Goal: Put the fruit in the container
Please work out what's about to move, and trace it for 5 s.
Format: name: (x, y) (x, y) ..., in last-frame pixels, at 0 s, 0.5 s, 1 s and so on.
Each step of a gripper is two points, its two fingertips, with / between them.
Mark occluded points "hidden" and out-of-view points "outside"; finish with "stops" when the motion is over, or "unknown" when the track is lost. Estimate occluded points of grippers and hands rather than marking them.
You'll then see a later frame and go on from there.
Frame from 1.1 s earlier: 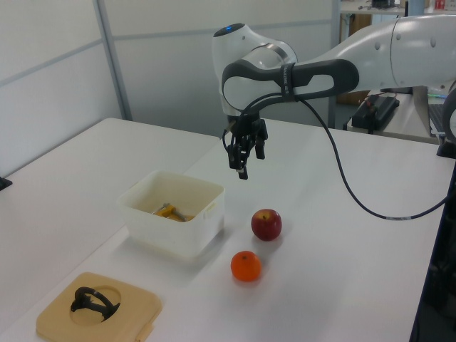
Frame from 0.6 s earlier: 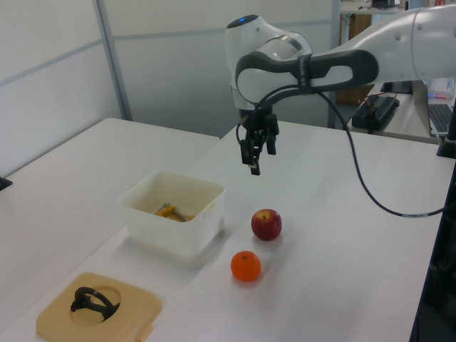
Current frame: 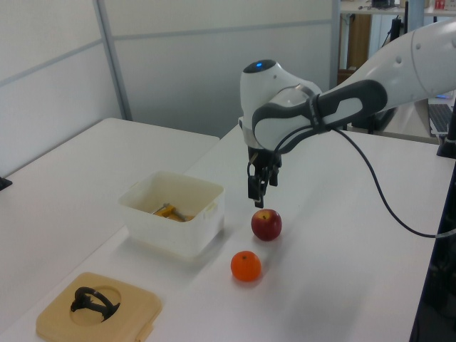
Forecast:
red apple: (266, 224) (266, 225) (267, 221) (248, 194) (212, 179) (199, 204) (198, 214) stops
orange: (246, 266) (246, 266) (246, 266) (246, 266) (246, 266) (246, 266) (246, 266) (246, 266) (245, 265) (239, 253) (215, 213)
gripper: (274, 185)/(261, 205) (267, 211)/(257, 232) (271, 218)/(262, 239) (260, 190)/(247, 208) (212, 165)/(193, 178) (213, 181)/(193, 197) (250, 199)/(234, 219) (256, 236)/(245, 261) (256, 251)/(248, 279) (250, 251)/(243, 273) (226, 197)/(213, 216)

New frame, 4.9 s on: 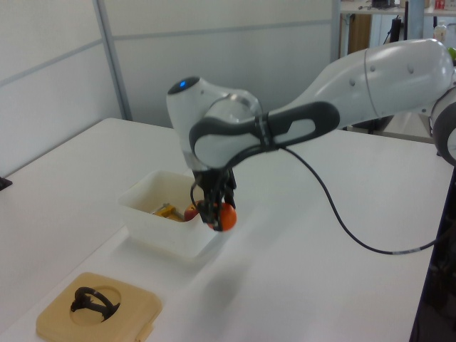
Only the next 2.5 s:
orange: (221, 217) (196, 198) hidden hidden hidden hidden
gripper: (232, 212)/(221, 232) (202, 181)/(185, 195) (223, 178)/(203, 196) (250, 170)/(231, 189) (252, 171)/(234, 190) (253, 172)/(235, 191)

